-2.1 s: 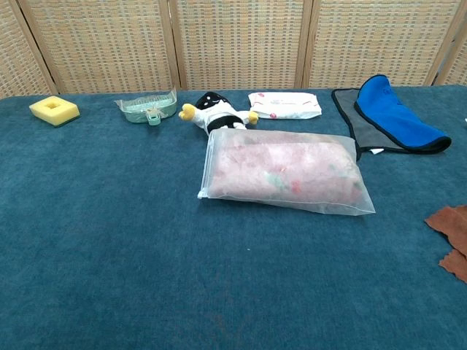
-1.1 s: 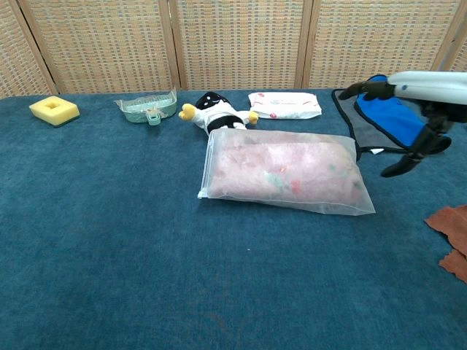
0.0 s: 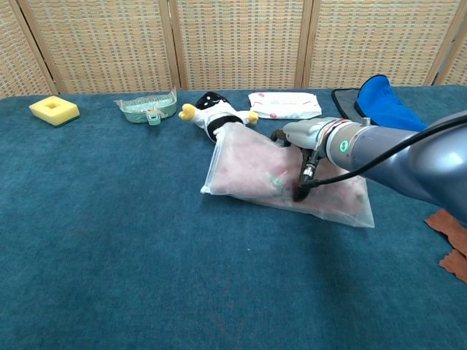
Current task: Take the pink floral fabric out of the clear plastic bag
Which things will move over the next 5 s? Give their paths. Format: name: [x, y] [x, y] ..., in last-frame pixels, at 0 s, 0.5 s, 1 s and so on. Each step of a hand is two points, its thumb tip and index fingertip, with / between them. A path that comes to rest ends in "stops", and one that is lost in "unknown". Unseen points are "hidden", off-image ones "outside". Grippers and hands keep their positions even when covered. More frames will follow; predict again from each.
clear plastic zip bag: [286, 177] [270, 164] [215, 128] [196, 122] [198, 121] [195, 121] [197, 121] [201, 126] [201, 127] [210, 125] [230, 131]
pink floral fabric: [285, 176] [264, 160] [210, 125] [191, 119] [193, 118] [190, 118] [193, 119] [197, 124] [197, 124] [206, 123] [224, 130]
left robot hand: outside outside outside [74, 105]/[98, 60] [106, 112]/[132, 77] [109, 101]/[151, 64] [115, 92]/[159, 61] [114, 105]/[152, 70] [119, 108]/[164, 73] [133, 110]/[176, 81] [156, 125]/[190, 98]
right robot hand: [296, 199]/[273, 139] [266, 173]/[257, 125] [217, 141]/[211, 84] [200, 134]/[190, 78] [201, 133]/[190, 76] [198, 135]/[185, 75] [201, 137]/[185, 77] [204, 141]/[187, 82] [207, 142]/[185, 88] [217, 139]/[192, 91] [245, 140]/[215, 93]

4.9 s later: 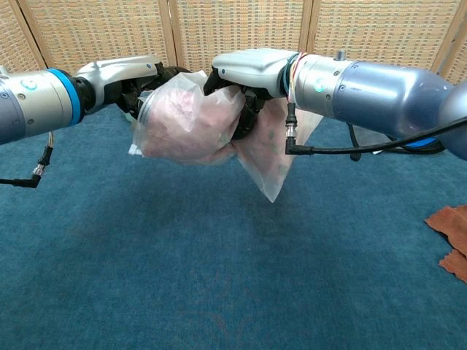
clear plastic zip bag: [228, 125] [241, 156] [241, 153] [223, 140] [231, 134] [249, 112] [254, 83] [265, 81] [265, 85] [266, 89] [266, 85]
pink floral fabric: [221, 124] [238, 154] [241, 151] [225, 136] [233, 128] [249, 105] [253, 76] [263, 74] [264, 78] [265, 82] [265, 77]
left robot hand: [149, 117]/[188, 89] [184, 157]/[202, 133] [192, 150]/[205, 127] [176, 107]/[194, 85] [204, 94]/[211, 77] [236, 68]/[236, 52] [249, 32]/[248, 19] [261, 23]/[258, 11] [264, 29]/[260, 16] stops
right robot hand: [233, 138]/[206, 93] [292, 147]/[254, 90] [377, 139]/[345, 71] [408, 175]/[383, 128] [389, 211]/[374, 174] [360, 204]/[354, 169] [337, 196]/[339, 163] [316, 176]/[327, 143] [312, 169]/[323, 139] [306, 168]/[318, 136] [308, 147]/[315, 130]

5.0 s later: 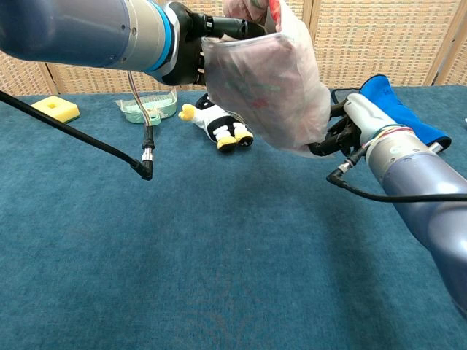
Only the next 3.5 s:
clear plastic zip bag: [266, 85] [263, 83] [283, 89] [338, 109] [354, 133] [353, 158] [350, 188] [350, 188]
pink floral fabric: [265, 77] [262, 76] [268, 82] [202, 97] [110, 106] [78, 132] [85, 154] [85, 154]
left robot hand: [266, 31]/[261, 19] [264, 25]/[260, 13] [208, 20]/[207, 22] [120, 5]/[121, 13] [41, 2]/[40, 9] [11, 10]/[1, 19] outside outside
right robot hand: [308, 147]/[315, 130] [299, 149]/[307, 133] [349, 136]/[350, 112] [412, 116]/[410, 89] [429, 114]/[423, 88] [437, 116]/[423, 86] [466, 91]/[441, 44] outside

